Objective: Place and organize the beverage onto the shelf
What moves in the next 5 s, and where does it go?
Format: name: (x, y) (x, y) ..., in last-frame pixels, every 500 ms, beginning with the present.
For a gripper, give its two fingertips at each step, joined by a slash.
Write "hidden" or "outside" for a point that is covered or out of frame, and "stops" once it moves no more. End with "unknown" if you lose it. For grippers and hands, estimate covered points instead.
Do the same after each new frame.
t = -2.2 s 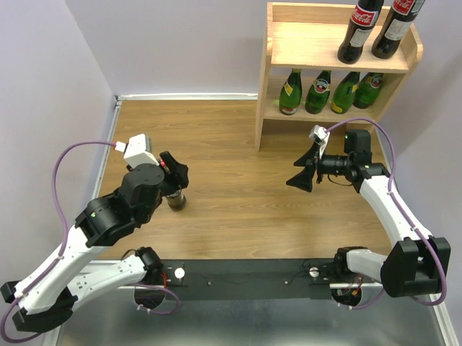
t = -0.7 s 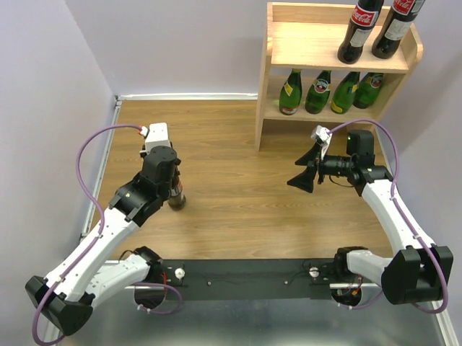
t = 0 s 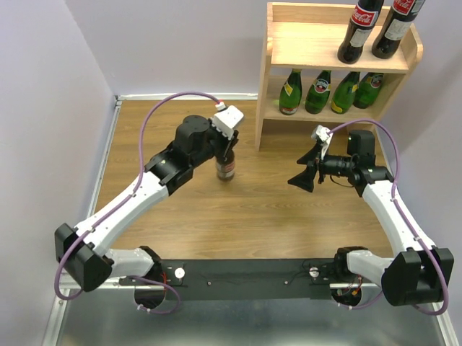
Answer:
Coca-Cola glass bottle: (225, 157) (257, 167) (270, 165) (269, 165) (269, 165) (269, 165) (269, 165) (269, 165) (274, 149) (283, 131) (284, 123)
robot's left gripper: (233, 134)/(238, 139) (274, 139)/(278, 145) (285, 142)/(289, 148) (289, 142)/(292, 148) (289, 114)/(299, 128) (227, 127)/(247, 145) (223, 163)/(240, 180) (238, 173)/(253, 191) (259, 157)/(273, 177) (276, 127)/(292, 145) (279, 118)/(293, 132)
robot's right gripper: (288, 180)/(297, 162) (289, 179)/(298, 160) (290, 181)/(299, 160) (290, 181)/(299, 160) (290, 181)/(299, 160) (283, 175)/(290, 156) (262, 155)/(275, 136) (263, 144)/(268, 138) (267, 124)/(272, 119) (273, 104)/(280, 98) (277, 97)/(283, 91)

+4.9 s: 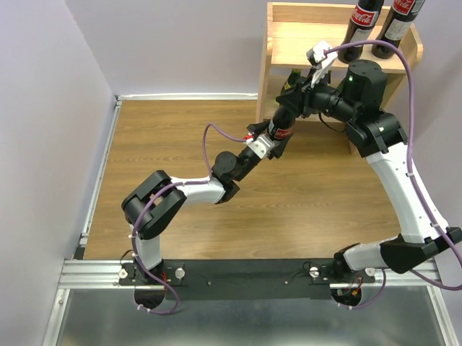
Coca-Cola glass bottle: (283, 124) (287, 121) (289, 122) (290, 124) (293, 128) (292, 126) (296, 134) (295, 130) (302, 108) (306, 64) (307, 34)
robot's left gripper: (278, 119)/(292, 133) (283, 116)/(297, 130) (285, 116)/(300, 131) (286, 119)/(300, 134) (292, 121)/(308, 140) (291, 121)/(305, 136) (293, 131)/(305, 146) (292, 126)/(305, 141) (299, 105)/(314, 121) (304, 66)/(322, 82) (304, 12)/(328, 27)
robot's right gripper: (276, 97)/(283, 91) (279, 95)/(286, 89) (282, 94)/(289, 88) (282, 95)/(289, 89) (281, 98)/(287, 92) (281, 97)/(288, 91) (282, 94)/(301, 73) (302, 72)/(333, 53) (378, 62)/(427, 55) (354, 113)/(392, 107) (332, 146)/(362, 139)

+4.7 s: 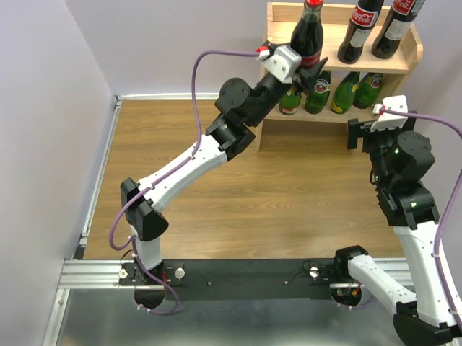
Coca-Cola glass bottle: (307, 45) (307, 27) (302, 21) (299, 20) stops
robot's left gripper: (304, 38)/(325, 54) (303, 14)/(326, 28) (295, 17)/(317, 29) (290, 14)/(313, 25) (288, 12)/(310, 23) (289, 12)/(311, 22) stops
robot's right gripper: (355, 121)/(391, 117) (326, 154)/(353, 147) (320, 154)/(347, 145) (332, 67)/(362, 52) (307, 27)/(330, 10) (299, 16)/outside (292, 13)/outside (289, 11)/outside (290, 8)/outside stops

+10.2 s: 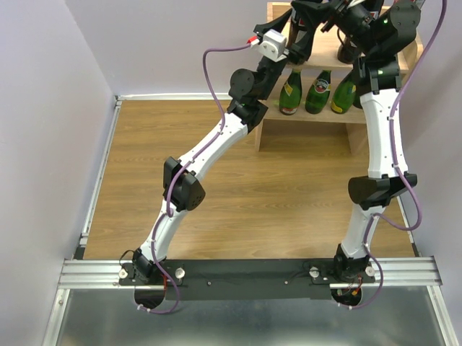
Coca-Cola glass bottle: (303, 14) (311, 14) (316, 13) (318, 12) (318, 12) (318, 12) (319, 12) (319, 12) stops
robot's right gripper: (293, 0)/outside outside outside outside (301, 1)/outside (301, 2)/outside outside outside outside outside outside

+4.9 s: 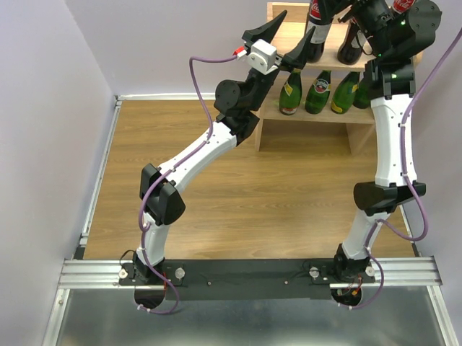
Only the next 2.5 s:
robot's left gripper: (285, 11)/(312, 25) (286, 11)/(312, 25) (278, 12)/(305, 27) (202, 67)/(230, 79) (169, 128)/(195, 134) (160, 145)/(186, 150)
robot's right gripper: outside outside outside (373, 53)/(422, 38) (377, 141)/(410, 151) (376, 160)/(405, 173)

